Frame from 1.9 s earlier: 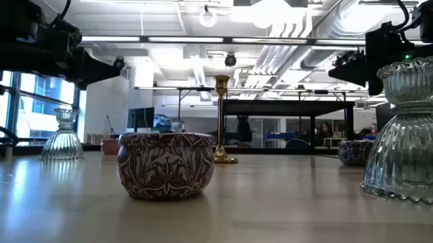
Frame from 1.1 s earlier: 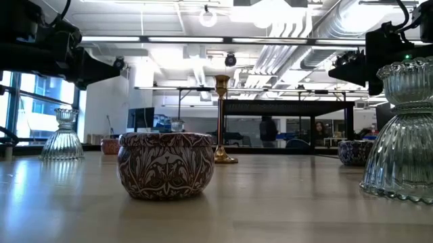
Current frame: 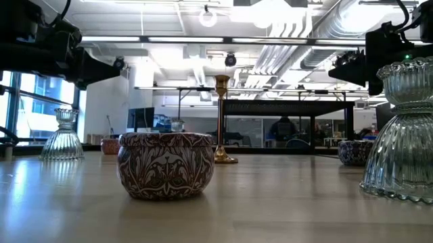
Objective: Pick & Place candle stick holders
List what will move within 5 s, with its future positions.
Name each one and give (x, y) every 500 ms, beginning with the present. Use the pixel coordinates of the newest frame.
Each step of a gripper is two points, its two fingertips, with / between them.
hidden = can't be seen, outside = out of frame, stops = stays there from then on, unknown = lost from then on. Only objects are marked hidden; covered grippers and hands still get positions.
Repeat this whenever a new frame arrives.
dark patterned candle tin: (356, 153) (356, 153) (356, 153) (356, 153) (356, 153) (355, 153) (355, 153) (354, 153) (319, 124) (284, 94) (271, 89)
robot's right gripper: (329, 74)/(329, 74) (330, 62)/(330, 62) (340, 12)/(340, 12) (299, 52)/(299, 52) (326, 91)/(328, 93) (349, 124)/(369, 131) (343, 153)/(364, 151) (349, 163)/(365, 160) (288, 55)/(302, 72) (263, 70)/(274, 73) (263, 97)/(274, 98)

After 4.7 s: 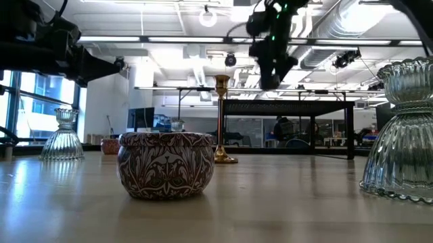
dark patterned candle tin: (270, 82) (271, 93) (272, 101) stops
robot's left gripper: (120, 74)/(120, 74) (120, 76)/(120, 76) (120, 76)/(120, 76) (120, 76)/(120, 76) (120, 76)/(120, 76) (120, 76)/(120, 76) (120, 76)/(120, 76) (120, 76)/(120, 76) (120, 81)/(120, 81) (126, 93)/(126, 93) (125, 93)/(125, 93)
robot's right gripper: (264, 88)/(275, 89) (265, 98)/(275, 99) (266, 106)/(276, 106) (267, 106)/(277, 106) (266, 108)/(276, 109) (266, 105)/(277, 105) (266, 88)/(275, 89) (263, 61)/(264, 61) (252, 44)/(253, 44) (252, 38)/(252, 38) (252, 45)/(252, 45)

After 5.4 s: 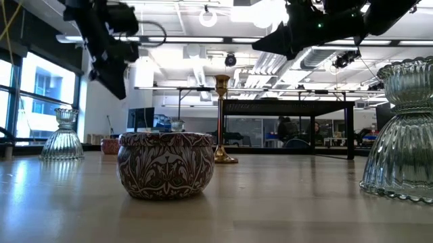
pink patterned candle tin: (112, 146) (112, 146) (112, 146) (110, 144) (110, 144) (108, 146) (108, 146) (108, 146) (109, 145) (116, 132) (138, 116)
robot's left gripper: (121, 99)/(123, 97) (105, 120)/(116, 118) (108, 132)/(118, 133) (108, 138)/(118, 141) (108, 137)/(117, 139) (109, 136)/(117, 137) (109, 137)/(117, 138) (106, 142)/(114, 144) (104, 145)/(110, 147) (111, 130)/(115, 129) (142, 115)/(140, 108)

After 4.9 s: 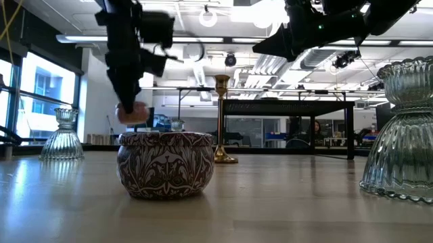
pink patterned candle tin: (132, 113) (163, 129) (186, 138) hidden hidden hidden hidden hidden hidden hidden hidden
robot's left gripper: (132, 116)/(130, 111) (178, 122)/(177, 112) (186, 148)/(186, 143) (184, 149)/(182, 142) (171, 118)/(160, 103) (171, 83)/(170, 82) (176, 68)/(176, 68) (175, 74)/(175, 74) (174, 82)/(174, 82) (171, 90)/(171, 90) (171, 91)/(171, 91)
robot's right gripper: (253, 49)/(253, 49) (253, 52)/(253, 52) (254, 54)/(254, 54) (254, 54)/(254, 54) (254, 54)/(254, 54) (264, 37)/(264, 37) (242, 54)/(242, 55) (208, 55)/(211, 65) (183, 90)/(188, 96) (178, 125)/(179, 124) (180, 139)/(179, 135)

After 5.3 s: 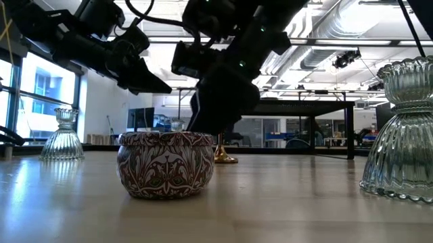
pink patterned candle tin: hidden hidden hidden (233, 71) (287, 49) (301, 70) (299, 87) (301, 97) (302, 100) stops
robot's right gripper: (184, 149)/(182, 145) (182, 160)/(180, 157) (184, 156)/(181, 153) (225, 69)/(213, 88) (298, 45)/(291, 60) (291, 76)/(300, 79) (291, 97)/(302, 99) (292, 102)/(303, 104) (292, 107)/(304, 108) stops

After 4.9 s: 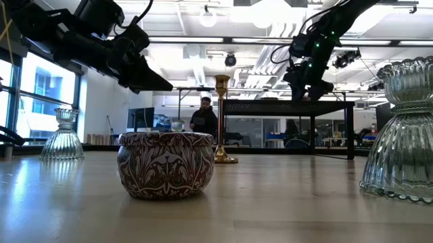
robot's left gripper: (172, 88)/(172, 88) (172, 88)/(172, 88) (172, 88)/(172, 88) (172, 88)/(172, 88) (172, 88)/(172, 88) (172, 88)/(172, 88) (172, 88)/(172, 88) (172, 88)/(172, 88) (171, 90)/(171, 90) (168, 73)/(168, 73) (166, 77)/(166, 77)
robot's right gripper: (293, 108)/(305, 109) (293, 107)/(306, 108) (286, 84)/(298, 86) (265, 77)/(268, 79) (268, 99)/(268, 99) (268, 98)/(268, 98) (274, 100)/(274, 100) (276, 100)/(276, 100) (271, 94)/(271, 94) (261, 64)/(261, 64) (267, 52)/(267, 52)

